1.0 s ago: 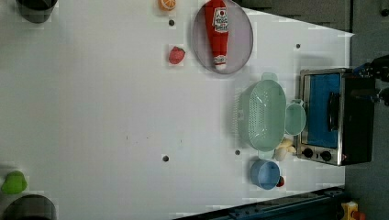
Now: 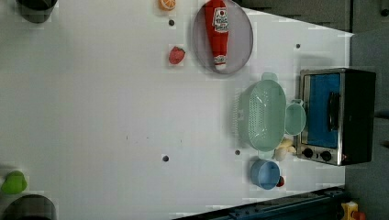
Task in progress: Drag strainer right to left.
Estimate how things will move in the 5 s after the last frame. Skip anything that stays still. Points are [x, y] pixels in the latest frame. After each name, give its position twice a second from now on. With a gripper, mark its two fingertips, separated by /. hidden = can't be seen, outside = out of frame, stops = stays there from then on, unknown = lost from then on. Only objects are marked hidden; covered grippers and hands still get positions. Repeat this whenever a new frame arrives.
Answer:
green oval strainer: [263, 115] [263, 115] [263, 115] [261, 115] [258, 115] [244, 115] [229, 115] [214, 114] [196, 109] [171, 111] [148, 120]
black robot gripper: [374, 115]/[380, 144] [292, 121]/[303, 146] [263, 109]/[270, 133] [254, 105]/[257, 130] [245, 107]/[246, 131] [228, 106]/[229, 132] [211, 106]/[212, 133] [194, 104]/[195, 133] [175, 100]/[177, 129] [149, 101]/[151, 131] [127, 109]/[129, 138]

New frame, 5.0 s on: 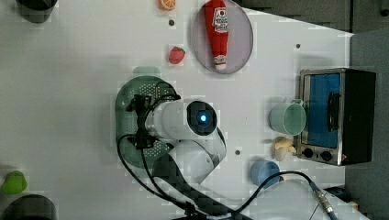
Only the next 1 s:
black robot gripper: [125, 110]/[127, 139] [138, 107]/[144, 137] [197, 95]/[213, 131]

